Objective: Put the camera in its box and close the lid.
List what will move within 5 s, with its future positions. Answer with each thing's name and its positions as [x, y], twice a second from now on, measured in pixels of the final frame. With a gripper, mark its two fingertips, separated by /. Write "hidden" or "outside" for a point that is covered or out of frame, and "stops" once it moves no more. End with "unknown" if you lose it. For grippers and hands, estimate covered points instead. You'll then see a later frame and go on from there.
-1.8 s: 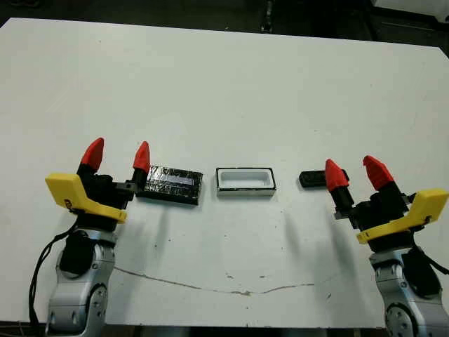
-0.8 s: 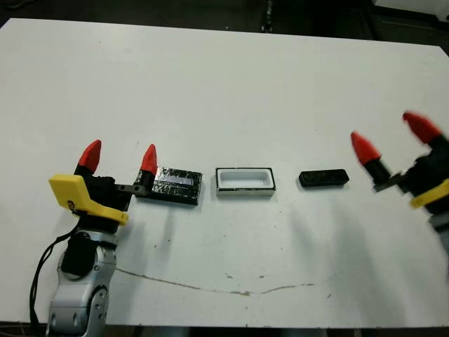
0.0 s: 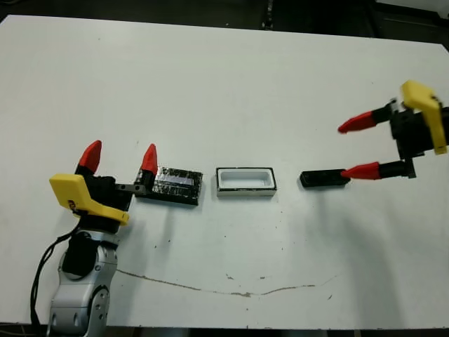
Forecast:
small black camera: [324, 178] [324, 178] [324, 178] [324, 178] [324, 178] [324, 178] [304, 142] [272, 127] [241, 144] [239, 156] [242, 164]
right gripper: [341, 174]/[338, 131] [328, 192]/[321, 151] [321, 196]/[316, 159] [314, 201]/[309, 164] [311, 192]/[309, 165] [309, 184]/[309, 167] [288, 144]/[290, 127] [256, 129]/[259, 111] [226, 149]/[226, 130] [223, 161]/[223, 143] [227, 170]/[226, 153]

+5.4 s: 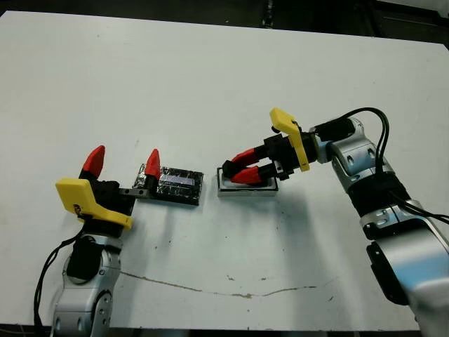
left gripper: [103, 145]/[156, 149] [104, 146]/[157, 149] [104, 146]/[157, 149] [105, 146]/[157, 149] [93, 118]/[150, 136] [122, 82]/[156, 134] [170, 103]/[169, 164] [189, 139]/[174, 194] [185, 145]/[171, 197] [181, 151]/[167, 200] [177, 156]/[165, 201]
right gripper: [231, 180]/[230, 163] [237, 183]/[235, 164] [243, 186]/[239, 166] [252, 182]/[248, 148] [286, 164]/[304, 135] [317, 165]/[343, 154] [333, 169]/[345, 167] [342, 168]/[346, 167] [341, 170]/[345, 168] stops

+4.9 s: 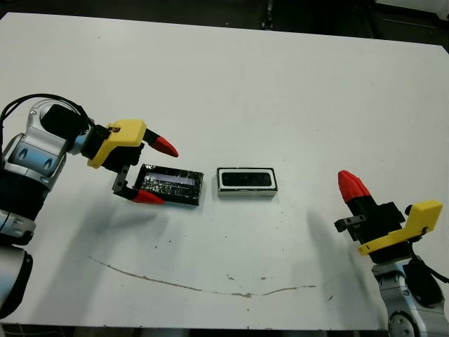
glossy black box lid: [168, 185] [169, 183] [169, 181] [173, 174] [187, 170] [208, 180] [215, 176] [222, 176] [231, 178] [249, 179] [254, 180]
left gripper: [178, 156]/[165, 202] [174, 159]/[167, 198] [170, 162]/[169, 195] [170, 159]/[174, 188] [182, 155]/[188, 184] [203, 165]/[209, 192] [211, 161]/[215, 189] [217, 161]/[222, 189] [227, 162]/[231, 190] [246, 164]/[250, 191] [253, 165]/[256, 194]

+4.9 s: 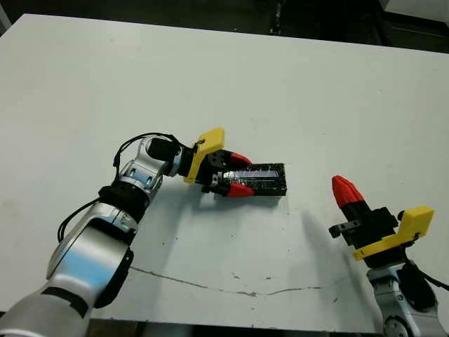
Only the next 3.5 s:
left gripper: [253, 164]/[255, 193] [255, 166]/[260, 197] [257, 165]/[264, 201] [249, 158]/[257, 199] [223, 146]/[235, 185] [188, 131]/[207, 165] [130, 121]/[163, 136] [126, 147]/[149, 150]

